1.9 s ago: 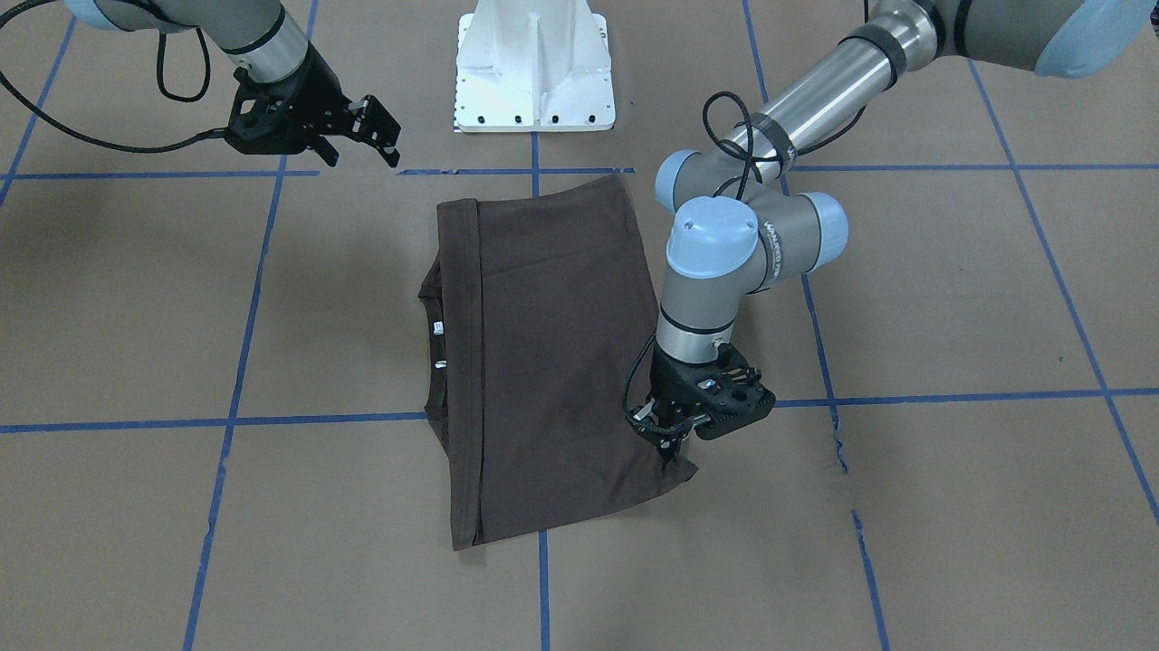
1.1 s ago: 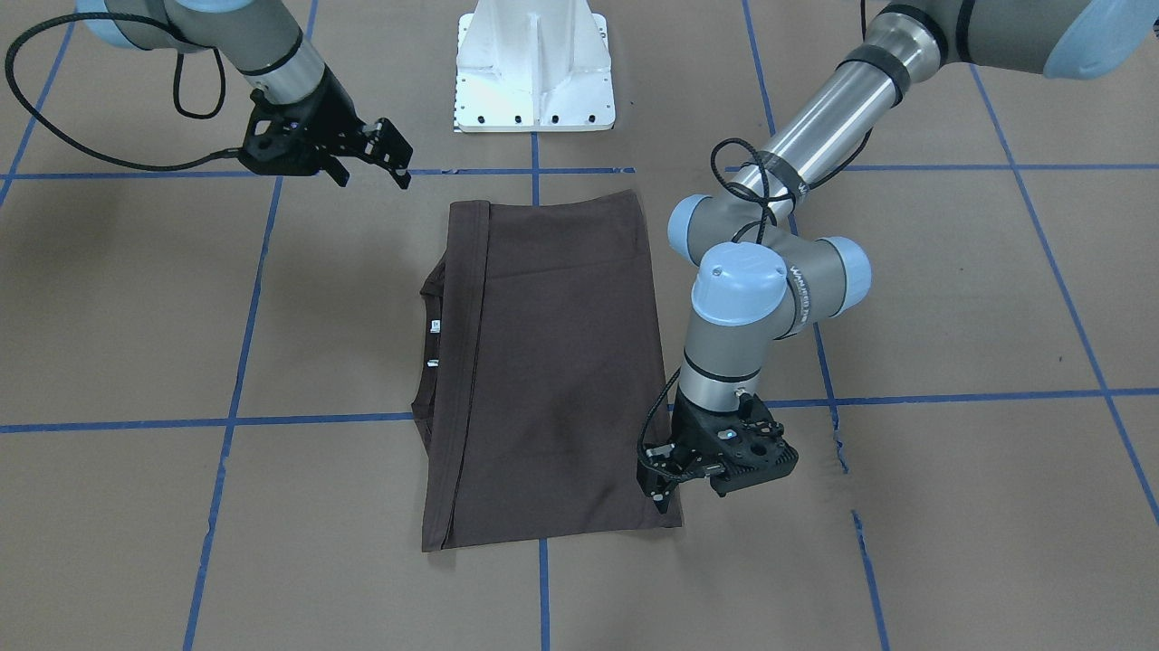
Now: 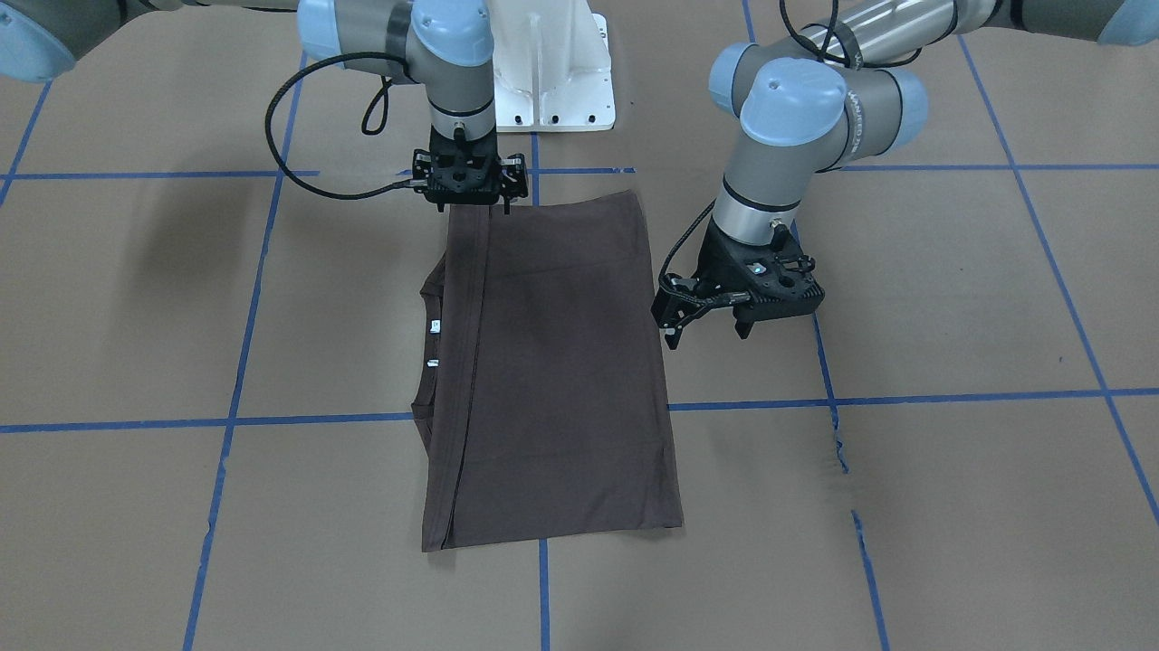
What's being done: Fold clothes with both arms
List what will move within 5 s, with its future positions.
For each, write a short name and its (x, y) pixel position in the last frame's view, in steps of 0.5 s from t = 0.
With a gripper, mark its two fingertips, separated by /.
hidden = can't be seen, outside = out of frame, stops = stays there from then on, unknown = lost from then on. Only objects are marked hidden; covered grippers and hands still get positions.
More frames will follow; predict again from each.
robot's left gripper: (737, 338)/(672, 347) (731, 332)/(667, 340) (730, 331)/(666, 339) (730, 331)/(666, 339) (722, 327)/(658, 335) (707, 319)/(644, 326) stops
robot's right gripper: (504, 212)/(445, 210) (508, 220)/(450, 216) (494, 221)/(437, 215) (480, 221)/(422, 214) (453, 223)/(394, 216) (401, 221)/(340, 215) (440, 229)/(375, 230) (487, 249)/(425, 255) (487, 247)/(428, 253) (478, 250)/(420, 255) (467, 253)/(408, 258)

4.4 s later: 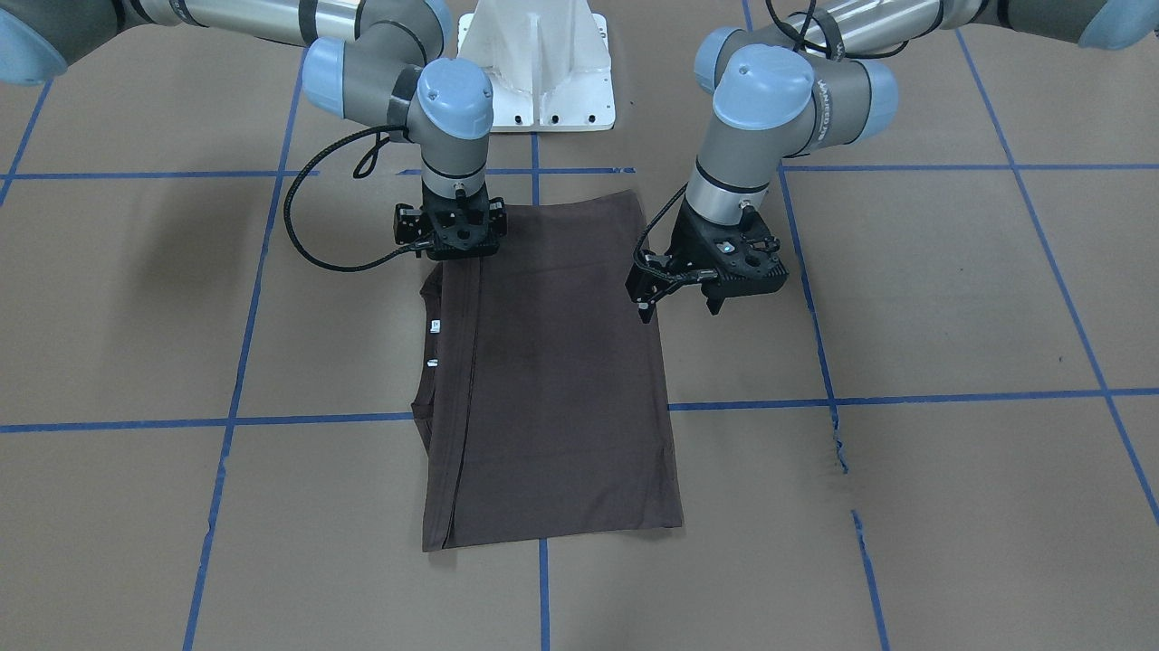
robot's left gripper: (708, 314)/(645, 321) (707, 313)/(644, 320) (704, 313)/(641, 319) (703, 312)/(639, 318) (685, 289)/(626, 298) (652, 214)/(605, 233) (645, 194)/(605, 216) (640, 199)/(608, 217) (619, 205)/(617, 205) (614, 194)/(613, 194) (613, 193)/(612, 194)
robot's right gripper: (479, 249)/(421, 254) (468, 253)/(410, 258) (443, 258)/(383, 262) (370, 242)/(307, 247) (389, 225)/(321, 233) (424, 212)/(356, 221) (427, 211)/(359, 220) (427, 211)/(358, 220) (427, 210)/(358, 219) (440, 205)/(374, 204) (483, 221)/(433, 200)

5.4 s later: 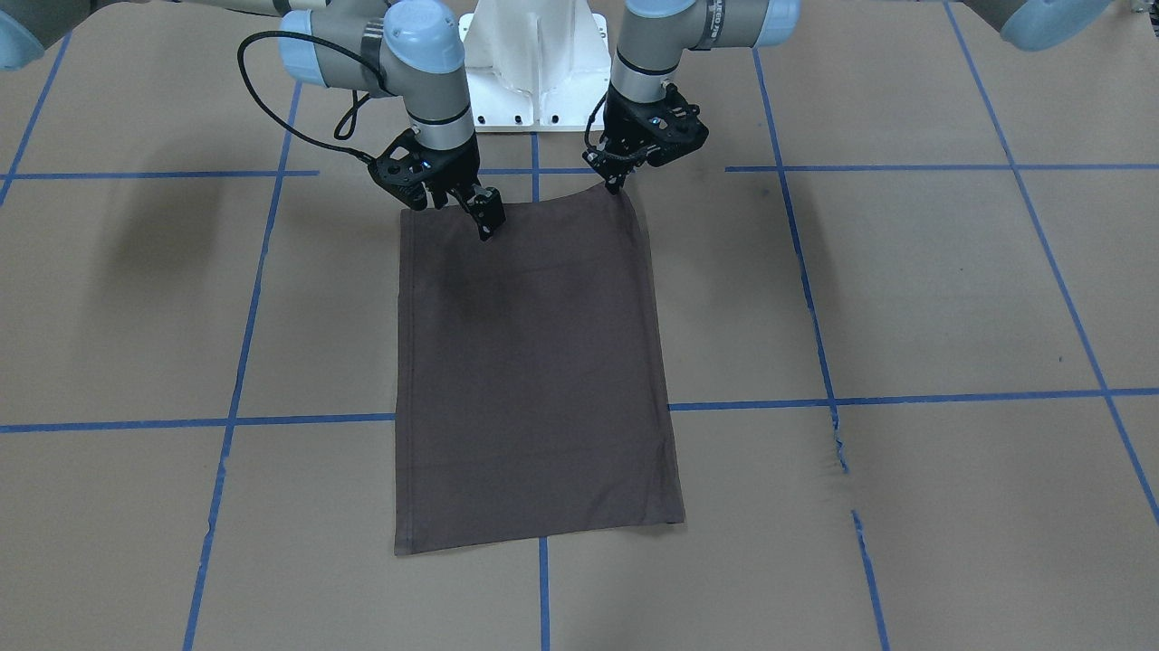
dark brown shirt: (532, 369) (532, 368) (532, 368) (532, 367) (529, 363) (526, 359) (527, 346) (530, 329) (533, 317) (537, 321) (541, 325)
robot's left gripper: (613, 193)/(612, 194) (613, 194)/(612, 194) (614, 196)/(613, 196) (615, 197)/(613, 197) (615, 198)/(614, 198) (616, 198)/(615, 199) (616, 198)/(615, 199) (621, 188)/(620, 188) (609, 129)/(608, 130) (617, 125)/(616, 126) (642, 191)/(641, 192)
robot's right gripper: (486, 238)/(444, 209) (483, 235)/(443, 205) (481, 230)/(440, 200) (479, 228)/(438, 198) (477, 225)/(442, 200) (471, 222)/(454, 209) (468, 215)/(467, 215) (470, 201)/(468, 201) (474, 170)/(473, 169) (475, 172)/(473, 171) (465, 214)/(463, 214)

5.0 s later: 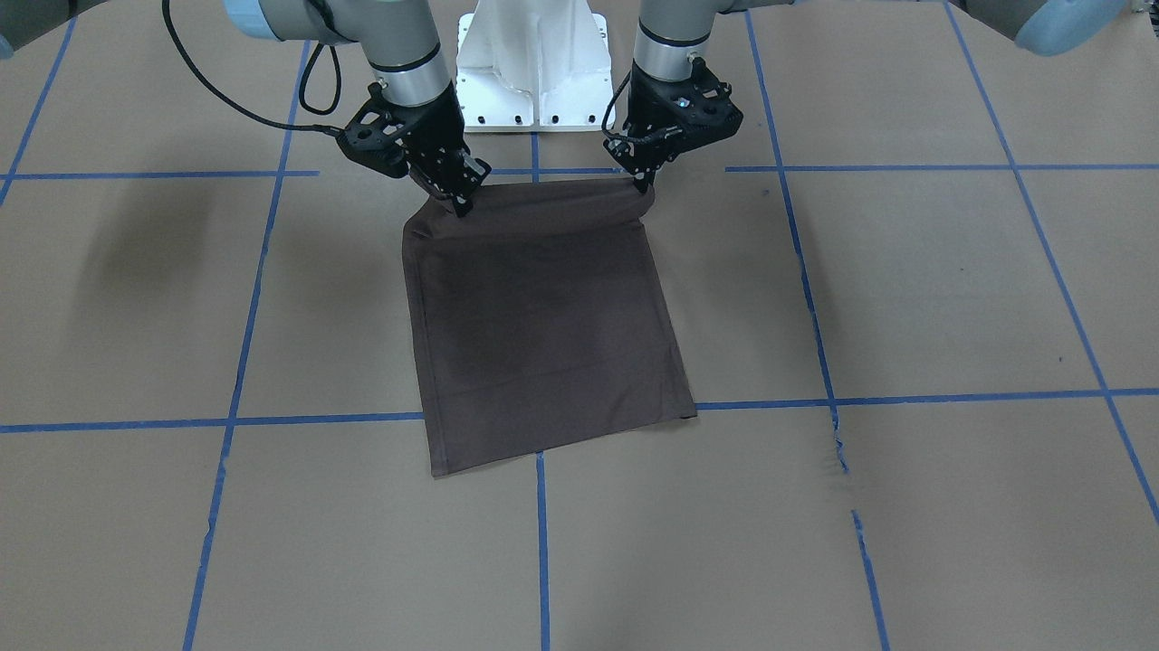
dark brown shirt: (541, 325) (548, 347) (550, 359) (549, 366) (548, 372) stops
robot's left gripper: (642, 191)/(641, 192) (644, 243)/(643, 243) (649, 284)/(648, 285) (666, 398)/(663, 400) (808, 483)/(749, 509) (869, 478)/(799, 498) (1070, 426)/(983, 427) outside outside outside outside
robot's right gripper: (465, 214)/(463, 214) (485, 269)/(484, 269) (493, 318)/(491, 318) (491, 421)/(488, 419) (449, 504)/(399, 489) (366, 524)/(286, 513) (79, 482)/outside outside outside outside outside

